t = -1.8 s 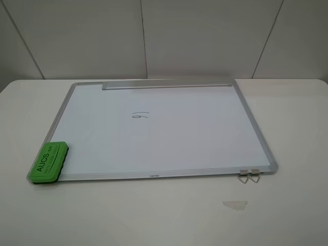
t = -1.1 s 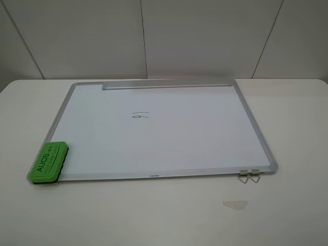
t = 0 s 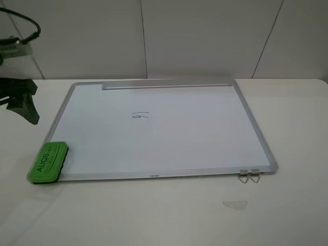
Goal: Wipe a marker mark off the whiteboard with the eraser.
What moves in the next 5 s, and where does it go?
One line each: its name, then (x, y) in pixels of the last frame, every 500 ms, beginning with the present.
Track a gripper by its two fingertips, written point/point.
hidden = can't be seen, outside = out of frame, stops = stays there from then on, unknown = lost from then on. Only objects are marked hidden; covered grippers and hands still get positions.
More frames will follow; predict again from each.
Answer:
green whiteboard eraser: (49, 162) (49, 162) (49, 162) (49, 162) (46, 151) (58, 116) (97, 96) (134, 106) (141, 114) (140, 114) (136, 111)
black robot gripper: (0, 131)/(36, 124) (22, 149)/(57, 143) (34, 162)/(66, 156) (36, 163)/(66, 159) (34, 151)/(62, 149) (47, 114)/(73, 115) (88, 92)/(111, 97) (127, 102)/(145, 109) (134, 111)/(151, 118) (133, 111)/(150, 118) (130, 108)/(146, 115)

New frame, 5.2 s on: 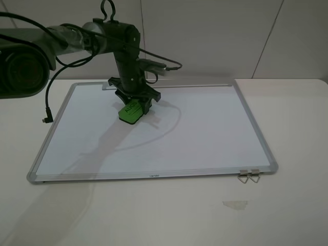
green whiteboard eraser: (135, 110) (157, 119) (145, 114) (152, 117) (160, 121) (147, 115) (123, 104) (100, 103) (69, 120) (60, 132) (58, 142)
black robot gripper: (129, 107)/(145, 114) (151, 115)/(167, 124) (138, 110)/(154, 119) (146, 113)/(162, 123) (154, 116)/(170, 127) (141, 111)/(157, 120) (117, 102)/(134, 108) (91, 102)/(113, 105) (57, 121)/(84, 120) (47, 132)/(75, 130) (45, 141)/(73, 139)

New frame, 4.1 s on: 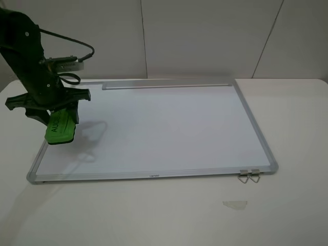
green whiteboard eraser: (61, 125) (59, 134) (57, 144) (55, 154) stops
black robot gripper: (49, 126)/(77, 124) (47, 134)/(75, 132) (44, 143)/(72, 141) (42, 151)/(69, 149) outside outside outside outside outside outside outside

